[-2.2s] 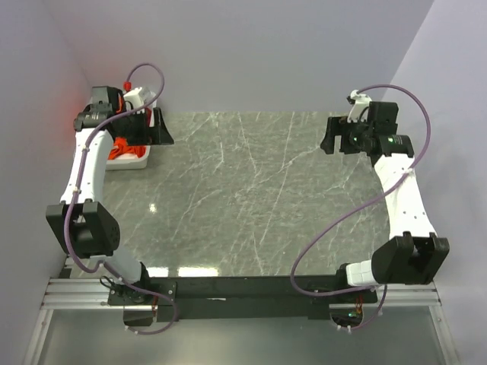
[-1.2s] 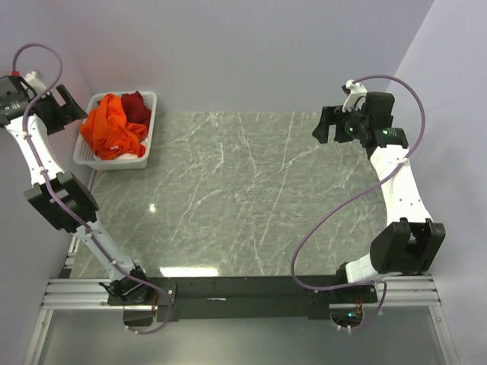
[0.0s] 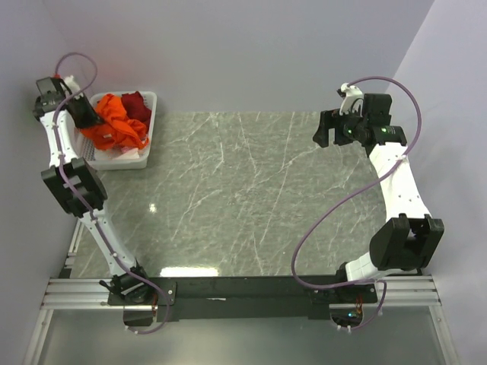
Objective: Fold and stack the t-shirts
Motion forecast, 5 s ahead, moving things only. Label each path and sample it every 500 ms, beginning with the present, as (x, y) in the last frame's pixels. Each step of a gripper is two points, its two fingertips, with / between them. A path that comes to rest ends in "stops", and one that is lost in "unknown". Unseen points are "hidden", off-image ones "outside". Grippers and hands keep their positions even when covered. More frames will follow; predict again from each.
orange t-shirt: (114, 126) (144, 72) (232, 109) (259, 170) (259, 170) (259, 170) (266, 171) (275, 171) (276, 172) (276, 172) (269, 175)
robot's left gripper: (102, 121)/(103, 121) (112, 20)/(113, 20) (196, 90)/(212, 99) (197, 159)/(210, 164) (215, 176)/(227, 175) (226, 176)/(232, 176) (217, 169)/(217, 169) (205, 162)/(219, 162) (239, 177)/(252, 180) (247, 183)/(250, 184) (216, 154)/(216, 154)
robot's right gripper: (314, 138)/(334, 133) (314, 138)/(334, 134) (329, 143)/(349, 140) (302, 166)/(316, 160) (296, 185)/(305, 182) (291, 187)/(302, 183) (299, 183)/(299, 183) (314, 173)/(314, 173) (316, 182)/(316, 182) (317, 182)/(317, 182) (323, 182)/(323, 182)

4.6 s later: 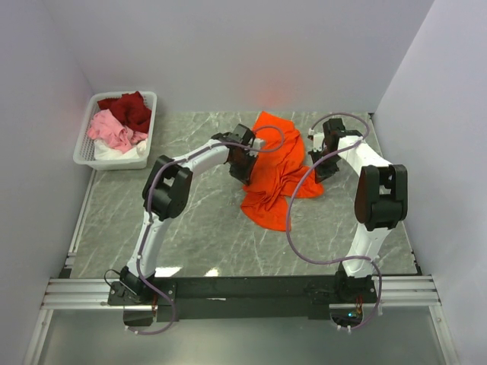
orange t-shirt: (276, 172) (267, 175) (259, 178) (267, 166) (274, 141) (252, 193) (251, 195) stops
robot's left gripper: (248, 185)/(248, 185) (203, 146)/(203, 146) (179, 184)/(179, 184) (185, 118)/(185, 118) (171, 109)/(171, 109) (158, 164)/(158, 164) (161, 160)/(161, 161) (164, 161)/(166, 162) (175, 164)/(176, 164) (177, 164)/(181, 165) (169, 163)/(181, 166)
robot's right gripper: (317, 182)/(317, 182) (326, 182)/(326, 182) (335, 195)/(335, 195) (345, 148)/(345, 148) (358, 157)/(358, 157) (332, 191)/(344, 186) (300, 153)/(311, 149) (301, 162)/(306, 159) (343, 197)/(343, 197) (313, 136)/(325, 131) (276, 138)/(288, 132)

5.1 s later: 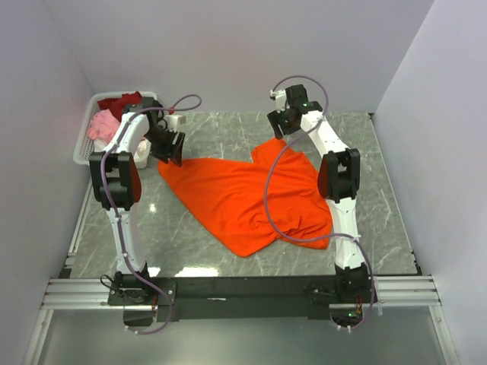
orange t-shirt: (255, 195) (255, 195) (255, 195) (259, 195) (259, 195) (259, 195) (259, 195) (259, 195) (285, 188) (291, 188) (291, 188)
robot's left gripper: (168, 163)/(181, 165) (168, 162)/(181, 164) (169, 161)/(182, 162) (169, 154)/(182, 156) (170, 157)/(182, 159) (170, 158)/(183, 160) (171, 161)/(183, 162) (166, 159)/(179, 160) (166, 149)/(179, 150) (198, 130)/(210, 132) (225, 133)/(229, 133)
robot's right gripper: (276, 138)/(288, 131) (275, 145)/(287, 138) (283, 145)/(283, 145) (311, 147)/(311, 147) (302, 149)/(316, 146) (293, 142)/(307, 140) (292, 147)/(303, 145) (299, 145)/(299, 145) (347, 132)/(347, 132) (336, 137)/(336, 137) (336, 146)/(336, 146)

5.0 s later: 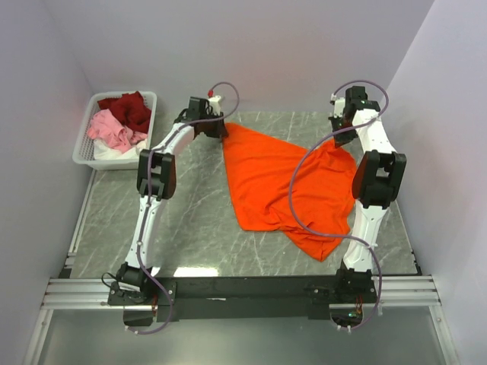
orange t-shirt: (291, 188) (287, 196) (287, 196) (287, 196) (270, 163) (265, 91) (270, 131) (249, 174) stops
robot's left gripper: (226, 135)/(228, 136) (196, 164)/(203, 165) (189, 145)/(199, 145) (201, 156)/(204, 157) (184, 116)/(184, 116) (145, 65)/(145, 65) (119, 86)/(119, 86) (159, 106)/(159, 106) (162, 120)/(178, 122) (167, 133)/(181, 137) (172, 186)/(185, 189)
robot's right gripper: (336, 146)/(336, 146) (331, 165)/(331, 165) (330, 158)/(330, 158) (330, 157)/(330, 157) (339, 114)/(339, 114) (386, 62)/(386, 62) (435, 71)/(435, 71) (355, 88)/(355, 88) (320, 97)/(333, 89) (323, 130)/(329, 126) (307, 188)/(311, 187)

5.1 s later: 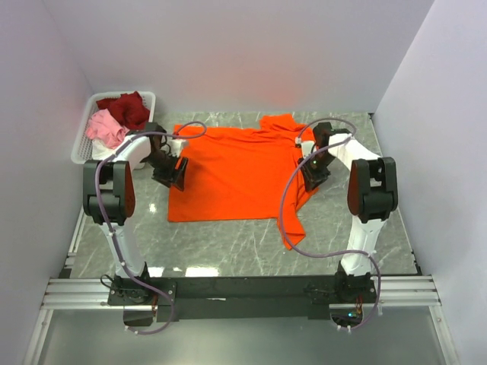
orange t-shirt: (246, 174) (248, 174) (250, 174) (250, 173) (251, 173) (250, 174) (254, 177) (252, 183) (250, 188) (255, 194) (259, 200)
robot's left gripper: (170, 186)/(183, 190) (160, 189)/(173, 192) (180, 200)/(190, 207) (168, 205)/(179, 210) (213, 182)/(219, 193) (204, 181)/(211, 189) (176, 192)/(185, 200) (172, 200)/(181, 205) (169, 199)/(178, 205) (177, 180)/(187, 184) (179, 175)/(189, 178)
robot's right gripper: (307, 191)/(311, 189) (333, 188)/(338, 186) (311, 196)/(315, 194) (334, 195)/(338, 193) (319, 193)/(324, 191) (321, 212)/(325, 210) (323, 202)/(327, 199) (316, 223)/(318, 221) (311, 205)/(313, 203) (316, 198)/(317, 197) (315, 168)/(317, 167)

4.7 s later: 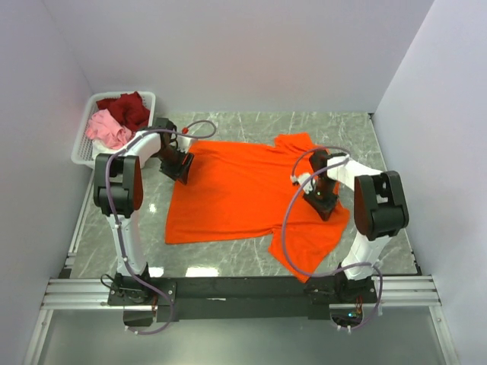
robot's left gripper: (177, 180)/(187, 183) (181, 165)/(191, 169) (181, 170)/(191, 173) (181, 170)/(192, 173) (181, 171)/(192, 173) (182, 172)/(193, 174) (181, 156)/(192, 157) (185, 144)/(195, 146) (185, 155)/(193, 155) (181, 153)/(190, 153) (179, 142)/(192, 142)
robot's right gripper: (324, 220)/(325, 218) (313, 120)/(322, 117) (308, 135)/(316, 133) (306, 140)/(314, 139) (309, 139)/(309, 139) (311, 128)/(311, 128) (306, 120)/(317, 116) (323, 131)/(331, 126) (327, 163)/(327, 163) (328, 152)/(329, 151) (315, 123)/(327, 118)

